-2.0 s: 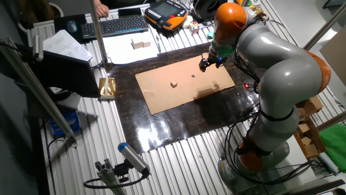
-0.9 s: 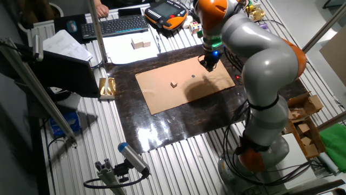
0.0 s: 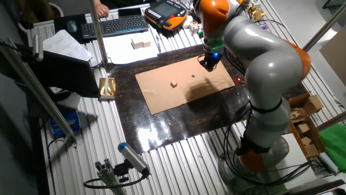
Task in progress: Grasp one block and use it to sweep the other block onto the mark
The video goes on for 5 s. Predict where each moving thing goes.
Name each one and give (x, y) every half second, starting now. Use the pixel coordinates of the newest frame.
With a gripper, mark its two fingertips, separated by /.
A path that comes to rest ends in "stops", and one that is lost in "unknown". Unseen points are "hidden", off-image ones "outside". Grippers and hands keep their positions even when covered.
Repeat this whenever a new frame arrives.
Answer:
small wooden block: (174, 84) (174, 84) (174, 84) (174, 84) (174, 84) (174, 84) (174, 84) (174, 84) (174, 84) (174, 84) (181, 81)
gripper: (209, 70)/(209, 70) (209, 70)/(209, 70) (208, 70)/(209, 70) (194, 68)/(201, 67) (181, 74)/(193, 71) (172, 79)/(184, 76) (169, 81)/(181, 76) (168, 81)/(179, 77) (169, 83)/(178, 79) (171, 84)/(177, 81) (175, 81)/(179, 79)

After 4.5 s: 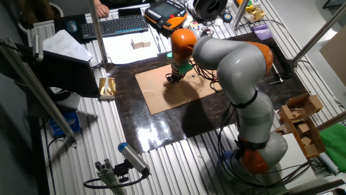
small wooden block: (174, 84) (181, 81) (188, 78) (192, 76) stops
gripper: (172, 84)/(177, 81) (177, 79)/(181, 77) (186, 76)/(190, 74) (192, 75)/(196, 73) (188, 75)/(193, 74) (188, 75)/(192, 74) (189, 74)/(194, 73) stops

